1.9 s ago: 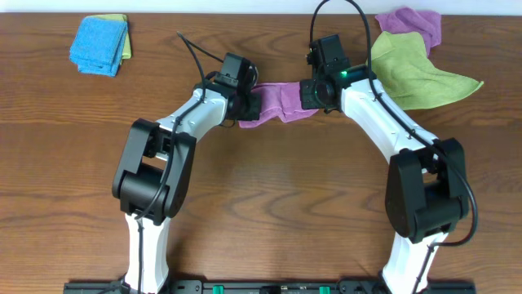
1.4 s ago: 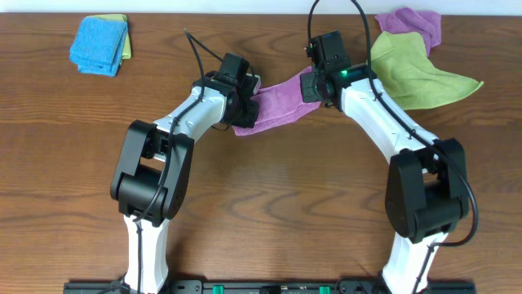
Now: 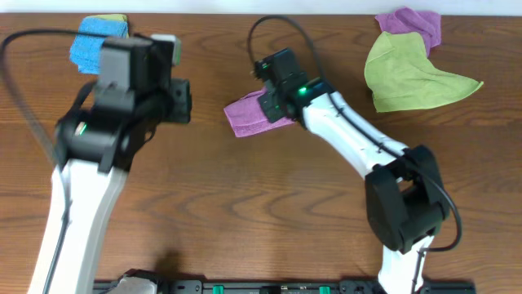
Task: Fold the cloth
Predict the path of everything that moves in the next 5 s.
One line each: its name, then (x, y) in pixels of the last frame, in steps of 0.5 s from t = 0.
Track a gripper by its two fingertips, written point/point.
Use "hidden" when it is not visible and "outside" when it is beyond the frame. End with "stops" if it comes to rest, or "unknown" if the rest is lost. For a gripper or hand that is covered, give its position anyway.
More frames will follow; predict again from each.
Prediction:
purple cloth: (258, 112) (249, 115) (251, 117) (252, 117) (253, 117) (255, 117) (259, 115) (267, 112) (256, 97) (186, 36) (121, 12)
robot's left gripper: (181, 87)/(182, 87) (163, 124)/(164, 124) (163, 127)/(164, 127) (166, 127)/(189, 129) (186, 123)/(220, 123) (210, 133)/(236, 123) (228, 131)/(251, 118) (248, 132)/(252, 130) (256, 110)/(257, 110) (198, 2)/(199, 2) outside
robot's right gripper: (273, 101)/(273, 101) (255, 112)/(255, 112) (209, 149)/(227, 131) (246, 113)/(270, 98) (309, 133)/(353, 112) (335, 154)/(378, 142) (332, 153)/(374, 142) (332, 154)/(374, 143) (333, 159)/(375, 148) (331, 159)/(373, 147) (329, 156)/(371, 145)

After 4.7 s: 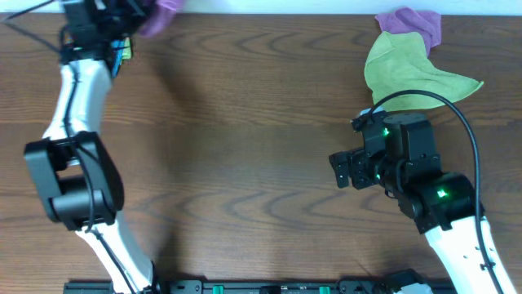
purple cloth: (157, 11) (96, 12) (95, 27) (95, 34) (95, 39) (99, 41) stops
robot's left gripper: outside outside (92, 12)/(92, 12) (94, 33)/(101, 29) (87, 55)/(109, 37) (72, 71)/(85, 44) (43, 67)/(52, 39) (63, 65)/(99, 46) (99, 89)/(152, 87) (129, 163)/(177, 166) (134, 161)/(180, 164)
robot's right gripper: (330, 158)/(372, 146) (328, 154)/(369, 146) (327, 151)/(368, 149) (327, 149)/(367, 149) (327, 149)/(367, 149) (326, 149)/(367, 149) (325, 144)/(366, 144) (351, 134)/(393, 137) (366, 145)/(413, 141) (365, 183)/(410, 180) (364, 185)/(408, 185)

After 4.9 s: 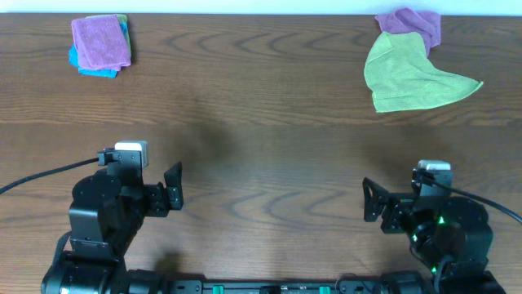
robot's left gripper: (134, 160)/(180, 163) (135, 180)/(180, 182) (117, 156)/(165, 158) (125, 169)/(170, 171) stops
robot's right gripper: (365, 180)/(409, 180) (363, 201)/(406, 202) (363, 201)/(406, 203) (363, 201)/(406, 203) (363, 201)/(406, 203) (363, 201)/(406, 203) (363, 201)/(406, 203) (382, 186)/(432, 183) (374, 197)/(420, 192) (367, 202)/(411, 197) (367, 202)/(410, 197)

